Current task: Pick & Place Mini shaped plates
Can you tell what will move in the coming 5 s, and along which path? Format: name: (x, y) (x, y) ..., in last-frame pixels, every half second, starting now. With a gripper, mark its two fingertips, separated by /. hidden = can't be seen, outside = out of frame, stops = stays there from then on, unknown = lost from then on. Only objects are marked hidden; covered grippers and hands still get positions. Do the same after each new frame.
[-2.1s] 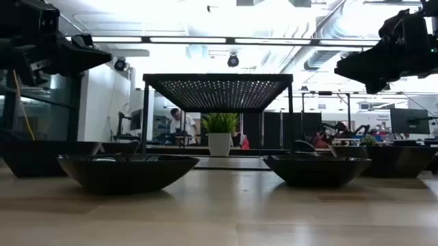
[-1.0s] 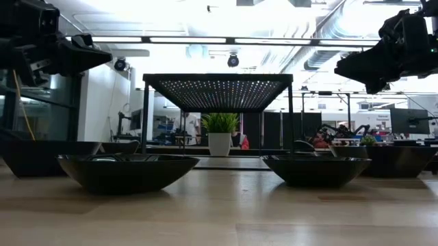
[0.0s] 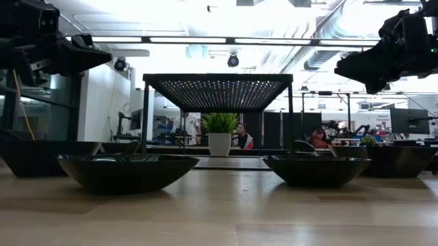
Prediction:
robot's right gripper: (337, 65)/(334, 70) (336, 62)/(334, 71) (334, 52)/(335, 59) (336, 51)/(337, 57) (324, 75)/(326, 77) (342, 106)/(345, 103) (355, 128)/(360, 123) (355, 143)/(359, 137) (353, 151)/(356, 145) (350, 152)/(353, 148) (350, 152)/(351, 150)

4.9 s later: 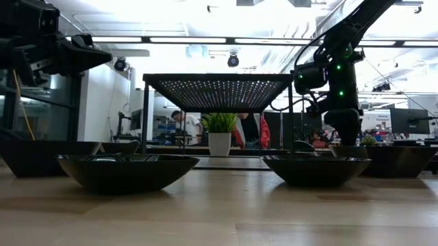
small black square bowl: hidden hidden hidden hidden (356, 136) (336, 108) (305, 82) (279, 73) (255, 64) (237, 73) (229, 85)
robot's right gripper: (350, 152)/(352, 149) (351, 152)/(351, 150) (351, 151)/(351, 151) (353, 150)/(353, 150) (353, 133)/(353, 133) (328, 98)/(328, 98) (302, 74)/(302, 74) (282, 66)/(282, 66) (257, 59)/(257, 59) (234, 65)/(234, 65) (228, 84)/(228, 84)

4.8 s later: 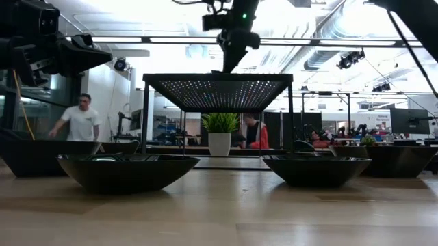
small black square bowl: (228, 81) (231, 91) (231, 95) stops
robot's right gripper: (226, 77)/(226, 77) (228, 85)/(228, 85) (229, 85)/(229, 85) (231, 90)/(231, 90) (232, 91)/(232, 91) (232, 92)/(231, 90) (240, 71)/(239, 70) (271, 39)/(271, 40) (316, 52)/(314, 56) (363, 84)/(356, 87) (390, 96)/(376, 101)

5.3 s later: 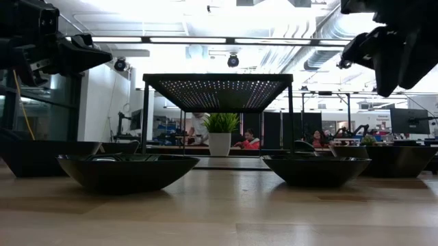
small black square bowl: (385, 161) (385, 161) (385, 161) (387, 161) (391, 161) (395, 161) (399, 156) (399, 132) (373, 72) (323, 36) (283, 46)
robot's right gripper: (402, 89)/(382, 95) (415, 133)/(393, 133) (411, 135)/(390, 134) (416, 155)/(394, 151) (415, 155)/(399, 152) (411, 155)/(407, 154) (416, 154)/(416, 154) (407, 115)/(407, 115) (379, 47)/(379, 47) (323, 18)/(323, 18) (285, 35)/(285, 35)

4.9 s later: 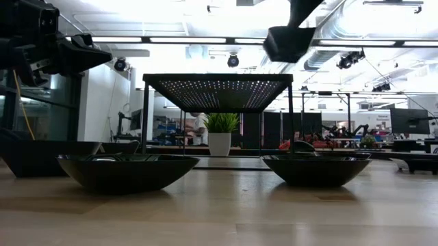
small black square bowl: (288, 44) (264, 53) (245, 54) (232, 58) (220, 63) (226, 71) (231, 80) (235, 85) (236, 88) stops
robot's right gripper: (291, 31)/(291, 31) (263, 43)/(263, 43) (243, 42)/(243, 42) (226, 47)/(226, 47) (219, 55)/(219, 55) (225, 63)/(225, 63) (229, 70)/(229, 70) (232, 77)/(232, 77) stops

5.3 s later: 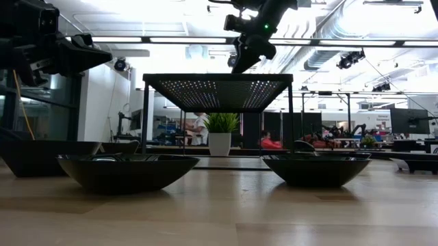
robot's right gripper: (232, 77)/(232, 77) (234, 75)/(233, 73) (267, 63)/(266, 65) (310, 32)/(305, 37) outside outside outside outside outside outside outside

